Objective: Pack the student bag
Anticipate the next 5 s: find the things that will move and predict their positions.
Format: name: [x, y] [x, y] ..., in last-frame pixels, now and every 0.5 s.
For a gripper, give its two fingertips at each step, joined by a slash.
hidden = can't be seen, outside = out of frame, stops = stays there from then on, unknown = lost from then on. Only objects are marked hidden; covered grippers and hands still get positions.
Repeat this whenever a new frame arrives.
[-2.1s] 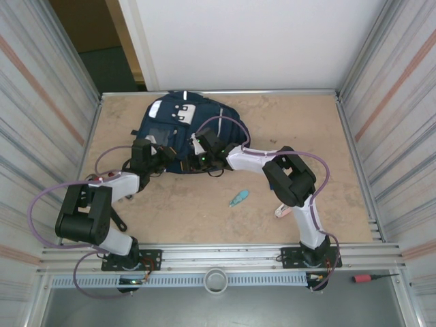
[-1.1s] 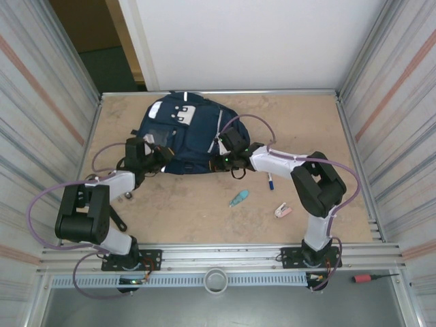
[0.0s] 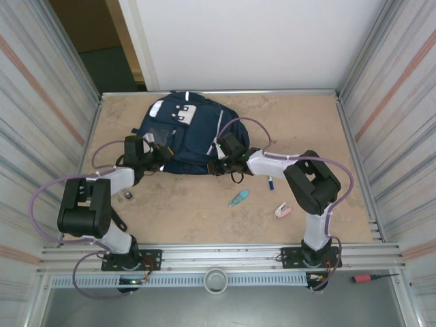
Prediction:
left gripper: [171, 151]/[169, 155] [167, 151]/[165, 154] [162, 150]/[160, 153] [163, 150]/[161, 153] [163, 150]/[161, 153] [163, 150]/[161, 153] [163, 150]/[161, 153] [163, 149]/[161, 153] [163, 148]/[161, 151] [166, 148]/[163, 151] [174, 144]/[173, 150]
right gripper: [208, 166]/[208, 170] [216, 164]/[217, 168] [217, 163]/[218, 167] [200, 169]/[202, 173] [197, 170]/[198, 174] [196, 170]/[198, 174] [196, 169]/[198, 173] [197, 167]/[198, 171] [198, 166]/[199, 170] [202, 163]/[202, 168] [209, 160]/[210, 164]

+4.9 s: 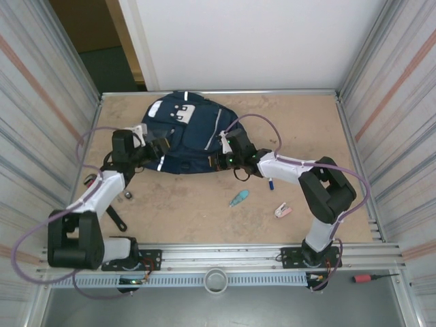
navy blue backpack: [190, 133] [190, 133] [190, 133] [190, 133] [190, 135] [190, 135] [189, 136] [188, 138] [187, 139] stops
left gripper: [168, 141]/[167, 148] [202, 154]/[198, 160] [205, 154]/[201, 158] [205, 153]/[201, 157] [200, 147]/[197, 151] [197, 145]/[194, 149] [200, 147]/[197, 152] [212, 155]/[210, 159] [211, 157]/[209, 161] [208, 154]/[206, 161] [211, 152]/[208, 162]
right gripper: [209, 159]/[210, 163] [211, 160]/[211, 164] [211, 159]/[211, 163] [212, 160]/[212, 164] [215, 159]/[215, 163] [223, 155]/[223, 159] [226, 153]/[226, 157] [221, 156]/[221, 160] [222, 155]/[222, 159] [221, 152]/[222, 156] [218, 149]/[218, 153]

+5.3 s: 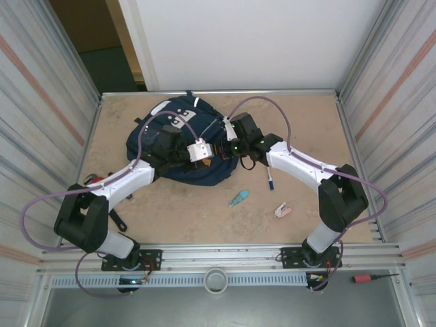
navy blue backpack: [183, 140] [183, 140] [182, 140] [183, 141] [185, 144] [187, 147] [187, 148] [188, 148] [193, 144] [199, 140] [201, 137]
left gripper: [213, 150]/[209, 163] [211, 149]/[207, 163] [208, 148]/[205, 162] [203, 149]/[200, 162] [194, 152]/[191, 161] [184, 155]/[182, 160] [183, 155]/[181, 159] [183, 155]/[181, 159] [180, 150]/[178, 154] [175, 143]/[174, 148] [177, 142]/[175, 146]
right gripper: [215, 147]/[216, 151] [215, 145]/[216, 149] [215, 143]/[215, 147] [216, 141]/[217, 145] [219, 138]/[220, 142] [223, 135]/[223, 139] [225, 132]/[226, 136] [237, 117]/[245, 126] [241, 121]/[248, 129] [243, 131]/[246, 137] [242, 138]/[242, 142]

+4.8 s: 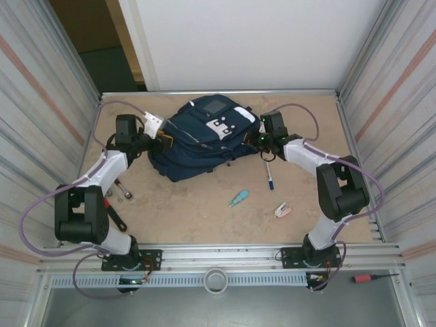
navy blue backpack: [202, 137] [198, 136] [194, 135] stops
left gripper: [172, 139]/[171, 144] [183, 146]/[182, 150] [194, 153]/[192, 157] [196, 157]/[195, 162] [189, 160]/[187, 165] [189, 161]/[187, 166] [193, 158]/[191, 163] [189, 157]/[187, 162] [185, 162]/[183, 168] stops
right gripper: [245, 137]/[245, 142] [237, 139]/[237, 143] [229, 141]/[229, 145] [225, 143]/[225, 147] [224, 145]/[224, 149] [223, 145]/[223, 149] [222, 145]/[222, 149] [222, 146]/[222, 150] [222, 146]/[222, 150] [222, 146]/[222, 150] [223, 149]/[223, 154]

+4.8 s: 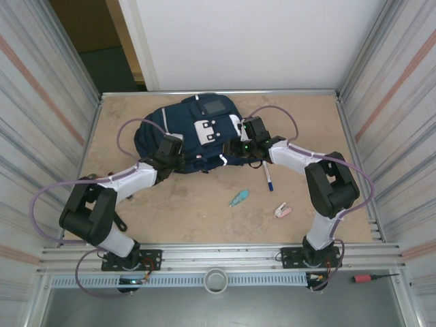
navy blue backpack: [191, 134] [191, 134] [194, 132] [197, 130] [199, 132] [200, 132] [202, 133] [203, 133] [203, 135] [202, 138] [200, 141]
left gripper: [186, 159]/[185, 165] [186, 159]/[185, 165] [186, 158]/[184, 164] [186, 157]/[184, 162] [199, 161]/[196, 166] [202, 161]/[200, 167] [199, 162]/[196, 167] [196, 162]/[194, 167] [195, 162]/[193, 167] [192, 166]/[189, 171] [196, 172]/[193, 178]
right gripper: [223, 146]/[223, 150] [223, 155]/[223, 160] [230, 146]/[231, 150] [238, 137]/[238, 141] [243, 130]/[243, 134] [225, 147]/[232, 154] [229, 146]/[234, 152] [232, 146]/[237, 151] [222, 154]/[232, 161] [228, 153]/[232, 159] [234, 146]/[244, 153]

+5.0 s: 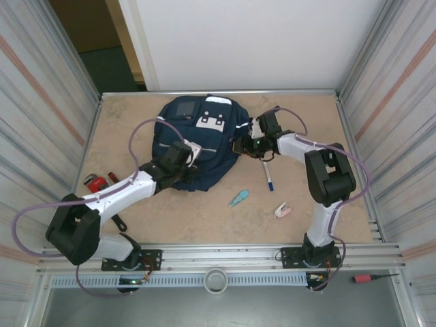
left gripper: [196, 172]/[193, 178] [196, 172]/[193, 178] [195, 171]/[192, 177] [196, 169]/[193, 175] [196, 169]/[193, 174] [196, 170]/[193, 176] [193, 171]/[190, 176] [208, 173]/[204, 178] [203, 171]/[200, 177] [185, 166]/[183, 172] [212, 167]/[206, 177]
right gripper: [234, 146]/[244, 153] [223, 158]/[232, 165] [230, 155]/[234, 161] [231, 145]/[237, 151] [213, 161]/[228, 169] [222, 159]/[229, 166] [236, 149]/[241, 155] [234, 146]/[249, 154] [230, 163]/[234, 169] [236, 162]/[238, 167] [235, 163]/[237, 168]

